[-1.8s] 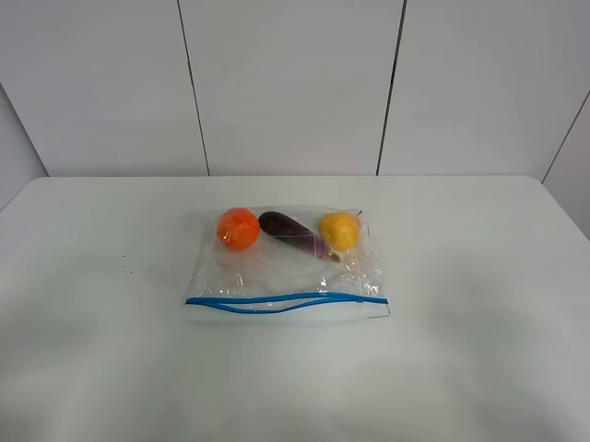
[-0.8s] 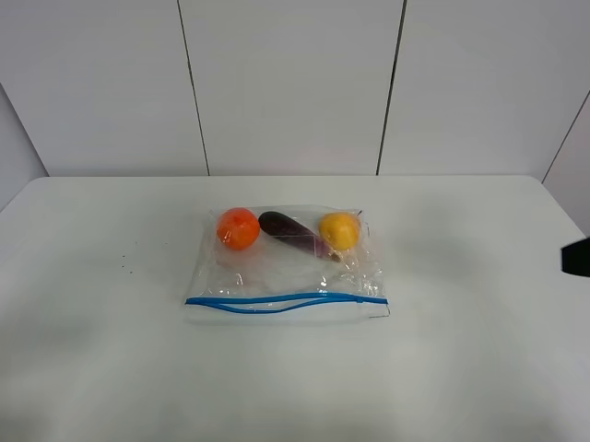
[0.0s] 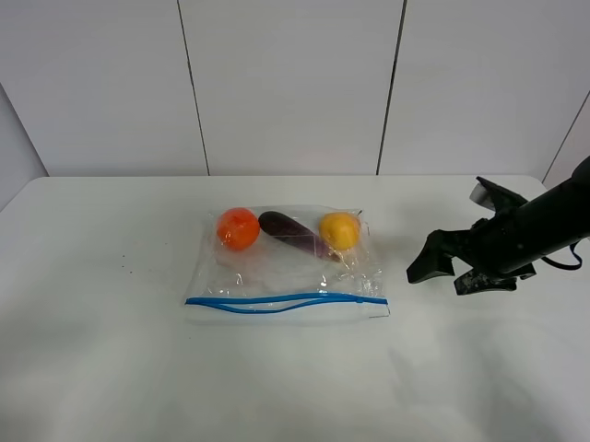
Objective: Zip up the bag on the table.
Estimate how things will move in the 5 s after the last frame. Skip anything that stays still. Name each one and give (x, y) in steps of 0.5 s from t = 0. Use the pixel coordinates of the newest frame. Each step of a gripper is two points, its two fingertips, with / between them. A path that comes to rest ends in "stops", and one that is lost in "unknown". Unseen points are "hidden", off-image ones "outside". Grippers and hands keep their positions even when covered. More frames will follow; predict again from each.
clear zip bag with blue zipper and produce inside: (287, 262) (287, 262) (287, 262) (287, 262) (287, 262) (287, 262) (286, 260) (284, 253) (283, 239) (284, 220) (286, 219)
right gripper: (409, 281)/(457, 294) (377, 263)/(414, 277) (364, 271)/(395, 287) (352, 280)/(375, 295) (357, 283)/(373, 295) (357, 283)/(372, 295) (359, 284)/(370, 294) (364, 283)/(366, 287) (361, 264)/(363, 268) (362, 235)/(363, 239) (363, 228)/(364, 232)

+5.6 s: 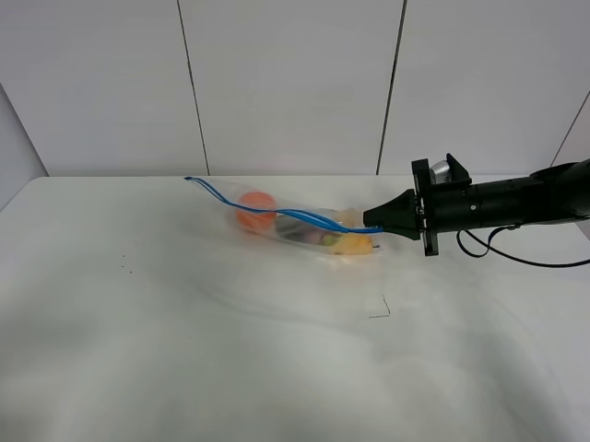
left gripper: outside outside outside (181, 221)/(153, 171) (272, 231)/(244, 184) (363, 240)/(336, 197) (380, 243)/(358, 204) (370, 245)/(352, 210) (365, 243)/(348, 214) (356, 234)/(350, 226) (354, 232)/(350, 227)

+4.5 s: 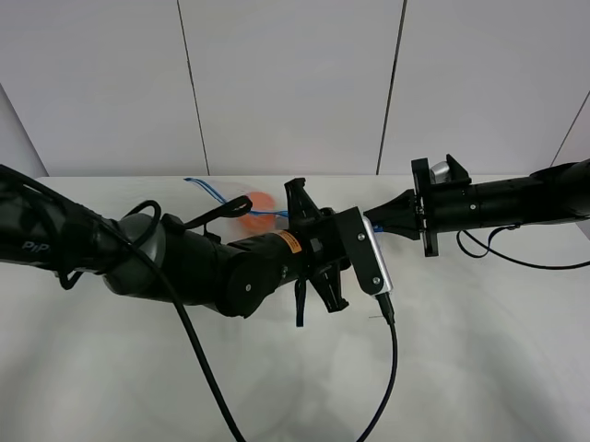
left gripper: (356, 234)/(350, 226) (354, 232)/(350, 227) (350, 229)/(348, 227) (322, 209)/(320, 206) (285, 182)/(283, 179) (241, 167)/(239, 164) (211, 163)/(209, 160) (206, 162)/(204, 159) (189, 167)/(174, 153) (157, 177)/(133, 170) (136, 206)/(102, 206)
right gripper: (363, 220)/(364, 225) (363, 219)/(364, 224) (363, 218)/(364, 223) (361, 212)/(362, 217) (360, 206)/(360, 211) (359, 207)/(360, 212) (359, 210)/(360, 215) (359, 212)/(360, 216) (361, 217)/(361, 221) stops

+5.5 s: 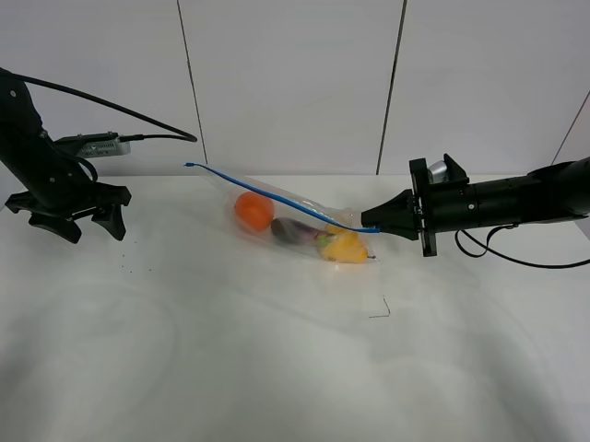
clear zip bag with blue zipper and produce inside: (294, 219) (294, 219) (294, 219) (294, 219) (294, 219) (294, 219) (294, 219) (293, 221) (292, 222) (284, 248) (274, 282)
left gripper: (121, 240)/(76, 243) (115, 255)/(68, 257) (107, 264)/(59, 267) (71, 297)/(22, 300) (18, 378)/(0, 382) outside outside outside outside outside outside
right gripper: (361, 219)/(362, 224) (361, 219)/(362, 224) (361, 219)/(362, 224) (361, 219)/(362, 224) (361, 219)/(362, 224) (361, 219)/(362, 224) (361, 219)/(362, 224) (361, 220)/(364, 227) (361, 220)/(366, 231) (372, 226)/(392, 244) (410, 236)/(456, 253)

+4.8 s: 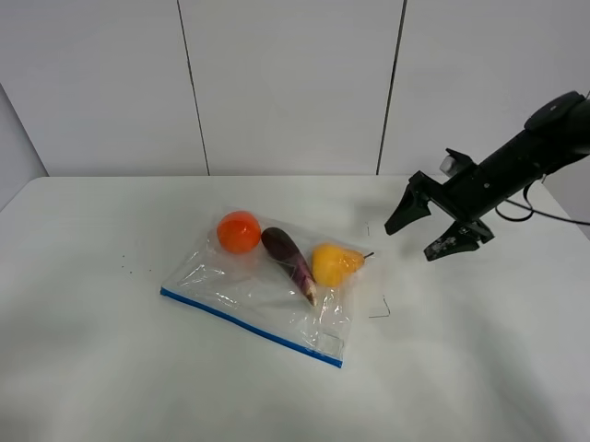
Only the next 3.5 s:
right gripper: (387, 233)/(427, 259) (444, 241)/(499, 245) (472, 262)/(536, 264) (512, 333)/(574, 335) (564, 374)/(588, 377) outside outside outside

